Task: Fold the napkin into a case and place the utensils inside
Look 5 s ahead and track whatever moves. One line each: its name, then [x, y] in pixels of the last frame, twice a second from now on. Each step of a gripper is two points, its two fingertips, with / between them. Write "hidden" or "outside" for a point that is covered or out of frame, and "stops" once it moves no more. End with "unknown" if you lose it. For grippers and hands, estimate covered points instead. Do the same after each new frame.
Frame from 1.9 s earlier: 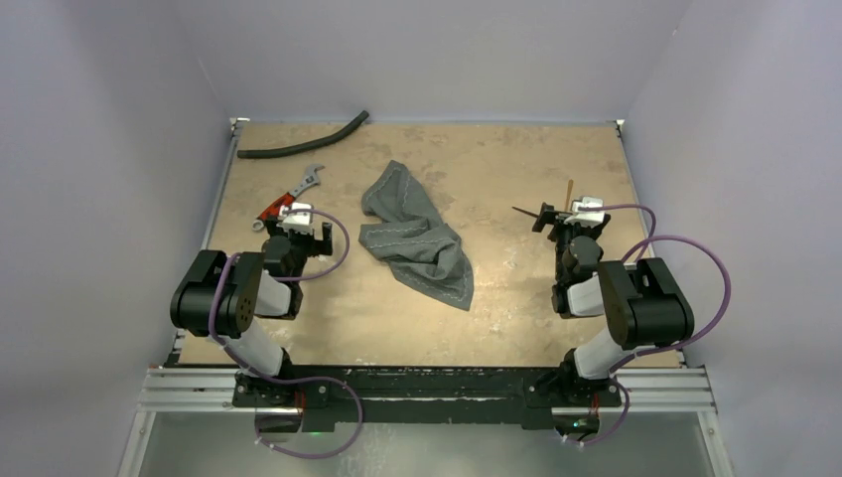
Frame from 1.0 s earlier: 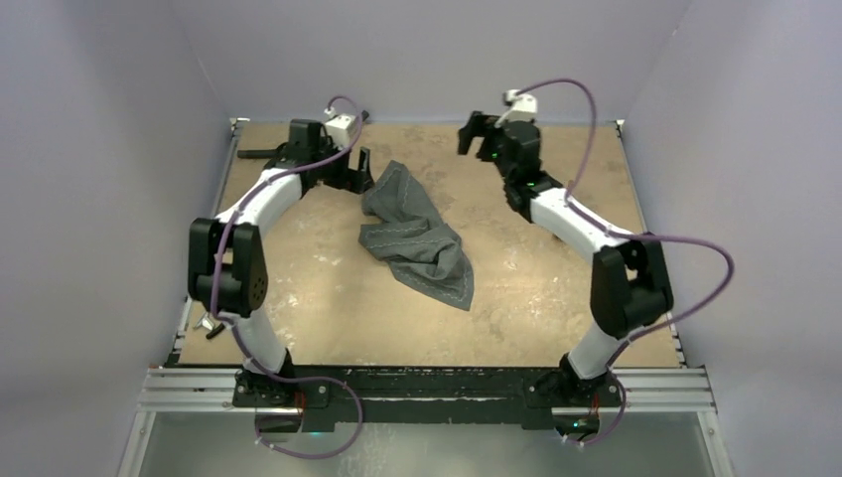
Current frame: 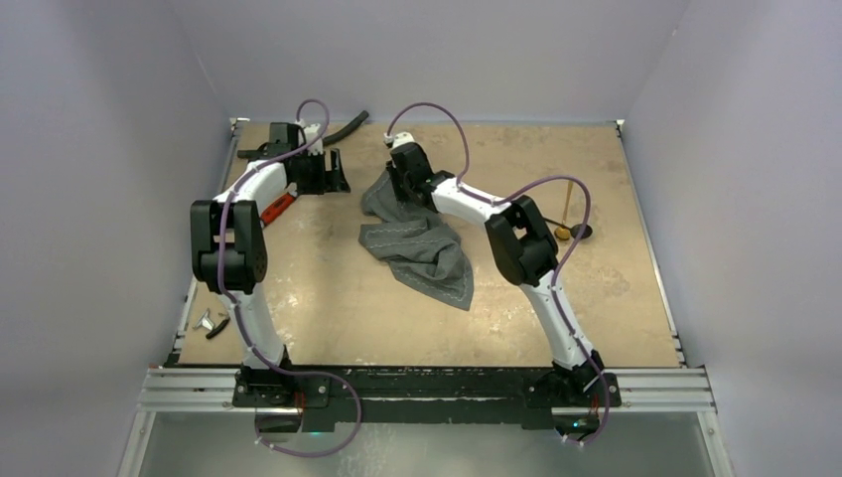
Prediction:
gray cloth napkin: [418, 237] [417, 232] [418, 235] [419, 241] [420, 247] [420, 249] [419, 248] [414, 234] [411, 232] [406, 229] [402, 225]
robot's left gripper: [326, 191]/[350, 189] [350, 173]/[373, 173] [378, 173]/[398, 179] [385, 159]/[393, 178] [392, 172]/[390, 204] [400, 192]/[388, 226] [397, 200]/[397, 202] [384, 149]/[385, 150] [376, 144]/[376, 146] [352, 138]/[353, 139] [346, 136]/[347, 137]
robot's right gripper: [399, 188]/[405, 186] [420, 168]/[420, 168] [417, 182]/[417, 182] [419, 201]/[419, 201] [400, 213]/[400, 213] [393, 220]/[393, 220] [395, 210]/[396, 206] [412, 218]/[434, 197] [393, 248]/[413, 220] [389, 259]/[403, 235] [359, 267]/[375, 234]

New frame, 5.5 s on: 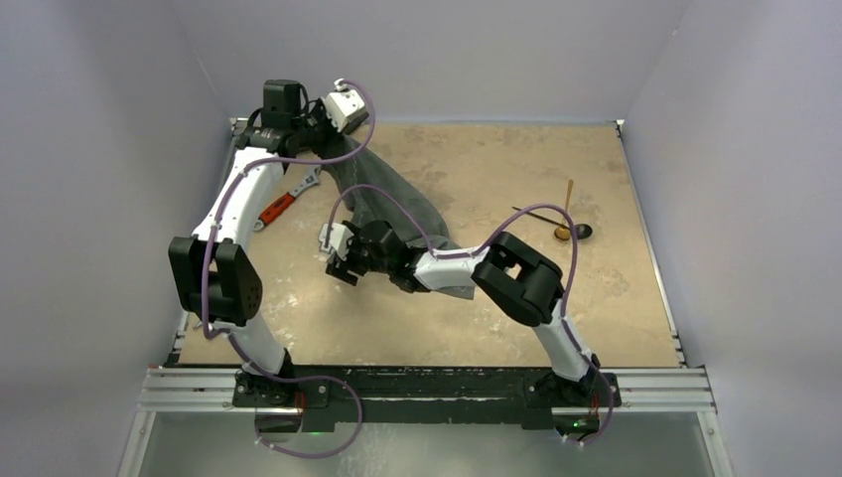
gray cloth napkin: [397, 221] [397, 221] [390, 210] [398, 205] [405, 225] [400, 258] [403, 259] [409, 239] [412, 232] stops
robot's left gripper: [342, 136]/[343, 137] [342, 137]/[343, 138] [338, 135]/[338, 136] [304, 91]/[306, 92] [246, 83]/[248, 85] [304, 162]/[305, 163] [348, 161]/[349, 162] [356, 134]/[360, 139] [346, 117]/[370, 144] [340, 179]/[354, 214] [321, 262]/[320, 298]
robot's right gripper: [331, 270]/[340, 243] [339, 270]/[342, 258] [368, 244]/[368, 244] [457, 173]/[457, 173] [516, 169]/[516, 169] [492, 189]/[492, 189] [502, 174]/[502, 174] [503, 142]/[503, 142] [493, 128]/[523, 131] [485, 209]/[518, 216] [489, 260]/[524, 271]

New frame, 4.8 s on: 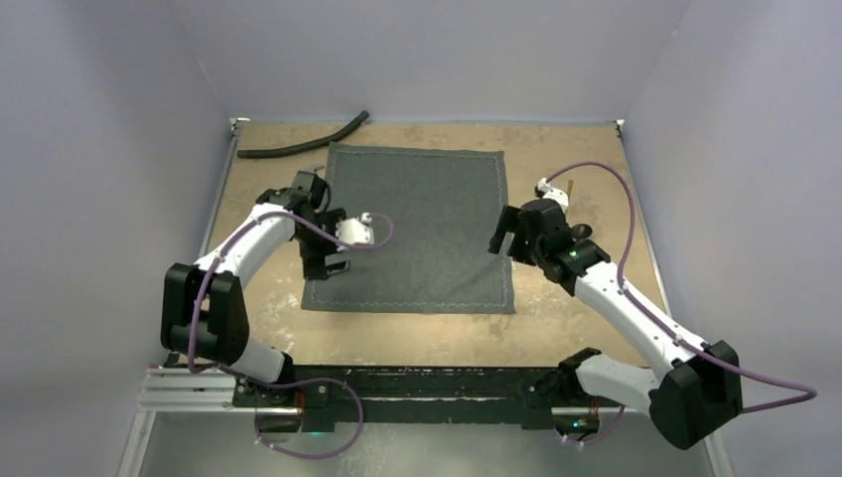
gray cloth napkin: [412, 232] [412, 232] [412, 232] [412, 232] [412, 232] [413, 230] [412, 235] [412, 243] [412, 220] [416, 213] [416, 212]
robot's left gripper: [325, 243]/[326, 278] [318, 269]/[315, 302] [318, 268]/[316, 293] [317, 268]/[309, 303] [315, 289]/[305, 323] [315, 293]/[315, 294] [317, 278]/[317, 280] [309, 285]/[308, 287] [317, 219]/[318, 220] [327, 176]/[328, 178] [333, 180]/[334, 183]
robot's right gripper: [492, 241]/[528, 251] [490, 299]/[523, 311] [496, 304]/[509, 309] [497, 301]/[508, 305] [497, 299]/[506, 303] [502, 294]/[502, 294] [502, 280]/[502, 280] [503, 290]/[503, 290] [502, 226]/[502, 226] [505, 190]/[505, 190] [500, 181]/[505, 183]

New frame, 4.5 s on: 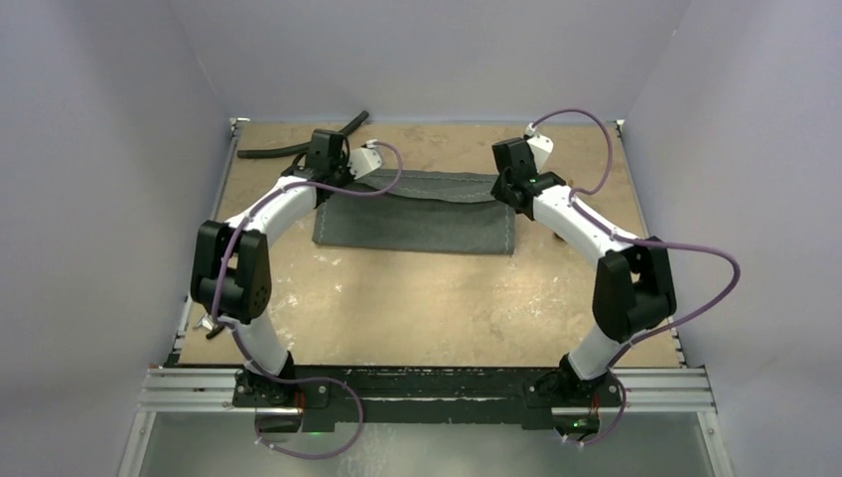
robot's left gripper: [327, 176]/[328, 177] [332, 180]/[334, 183] [323, 161]/[334, 174] [330, 188]/[338, 200] [329, 212]/[333, 217] [336, 140]/[349, 146] [334, 167]/[346, 171] [338, 173]/[348, 176] [343, 174]/[344, 174] [341, 173]/[342, 173] [339, 167]/[340, 168]
robot's right gripper: [505, 191]/[505, 191] [499, 179]/[506, 182] [504, 165]/[517, 172] [506, 165]/[521, 171] [500, 176]/[516, 182] [501, 170]/[517, 176] [501, 173]/[516, 179] [503, 172]/[517, 177] [506, 168]/[517, 173] [502, 157]/[508, 160] [499, 169]/[499, 169]

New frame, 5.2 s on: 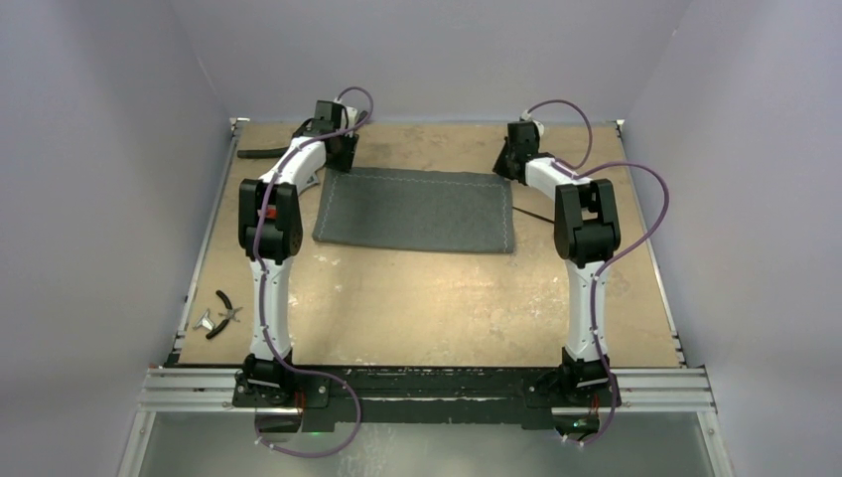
robot's left gripper: [331, 166]/[346, 170] [331, 166]/[346, 169] [338, 174]/[344, 175] [340, 175]/[341, 175] [336, 162]/[337, 162] [334, 174]/[347, 175] [340, 174]/[341, 174] [332, 173]/[333, 173] [333, 165]/[342, 166] [329, 171]/[349, 175] [322, 203]/[337, 211]
robot's right gripper: [500, 170]/[500, 170] [502, 163]/[504, 163] [498, 171]/[498, 171] [499, 173]/[499, 173] [505, 176]/[505, 176] [505, 175]/[505, 175] [505, 175]/[505, 175] [506, 175]/[506, 175] [504, 173]/[510, 176] [507, 180]/[529, 190] [506, 231]/[529, 242]

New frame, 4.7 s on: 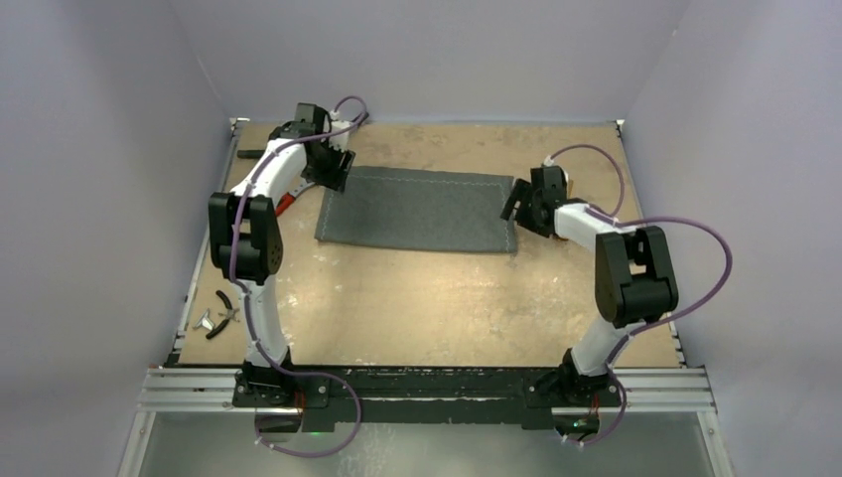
gray cloth napkin: [417, 209] [417, 209] [417, 209] [397, 210] [377, 211] [367, 210] stops
robot's left gripper: [326, 184]/[343, 191] [321, 212]/[335, 220] [319, 218]/[332, 226] [320, 220]/[332, 226] [308, 223]/[319, 225] [313, 223]/[323, 224] [312, 223]/[322, 224] [312, 223]/[322, 223] [303, 214]/[315, 215] [306, 207]/[319, 208] [311, 219]/[322, 220]
robot's right gripper: [505, 215]/[531, 226] [503, 244]/[518, 253] [507, 246]/[507, 246] [456, 203]/[456, 203] [384, 201]/[384, 201] [348, 198]/[348, 198] [331, 214]/[331, 214] [321, 215]/[325, 215] [326, 196]/[337, 197] [403, 152]/[407, 153] [407, 178]/[409, 178]

